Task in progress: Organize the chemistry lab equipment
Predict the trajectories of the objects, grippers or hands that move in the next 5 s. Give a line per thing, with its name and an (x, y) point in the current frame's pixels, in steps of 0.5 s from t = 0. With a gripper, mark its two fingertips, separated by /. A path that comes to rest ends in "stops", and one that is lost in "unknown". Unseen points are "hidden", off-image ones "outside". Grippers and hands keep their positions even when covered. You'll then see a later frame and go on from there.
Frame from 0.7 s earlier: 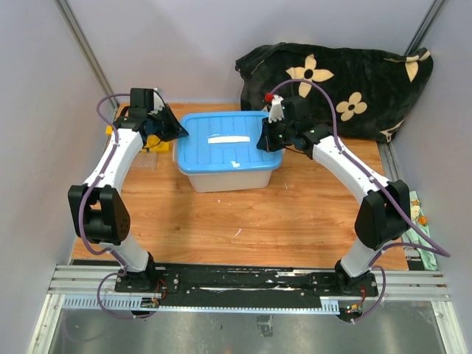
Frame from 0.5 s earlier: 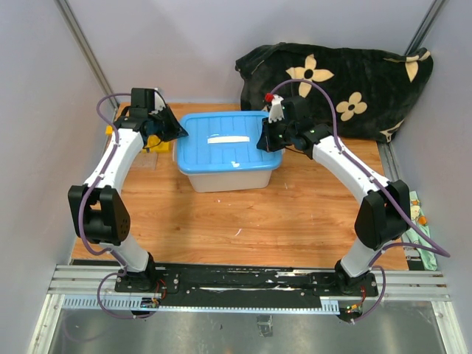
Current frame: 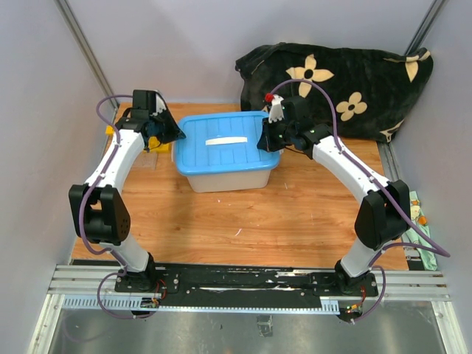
robot's left gripper: (183, 136)/(184, 136) (187, 130)/(190, 128) (161, 133)/(166, 117) (166, 141)/(169, 127) (170, 150)/(173, 136) (177, 156)/(181, 141) (179, 154)/(183, 140) (181, 155)/(185, 141) (176, 149)/(184, 136) (173, 146)/(182, 135) (173, 143)/(184, 133)
robot's right gripper: (258, 146)/(258, 146) (258, 143)/(259, 143) (290, 110)/(301, 112) (291, 126)/(296, 132) (281, 137)/(285, 143) (278, 140)/(283, 147) (273, 139)/(277, 146) (272, 140)/(275, 145) (271, 140)/(274, 145) stops

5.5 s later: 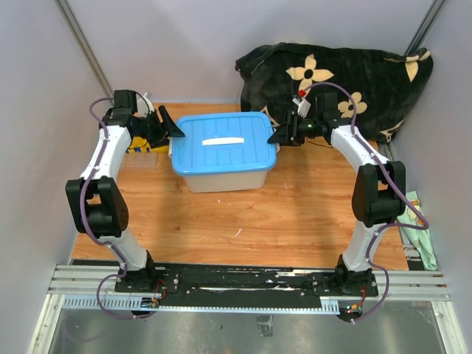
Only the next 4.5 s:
robot's left gripper: (173, 143)/(184, 135) (173, 143)/(185, 137) (174, 142)/(187, 137) (175, 142)/(187, 137) (175, 141)/(188, 137) (174, 141)/(196, 134) (143, 128)/(165, 117) (117, 140)/(140, 129) (134, 168)/(155, 160) (132, 163)/(153, 155)
robot's right gripper: (268, 142)/(273, 144) (267, 143)/(273, 144) (266, 144)/(273, 144) (266, 145)/(273, 144) (266, 145)/(273, 144) (260, 147)/(274, 144) (288, 122)/(305, 119) (336, 131)/(359, 131) (343, 152)/(365, 155) (347, 144)/(365, 150)

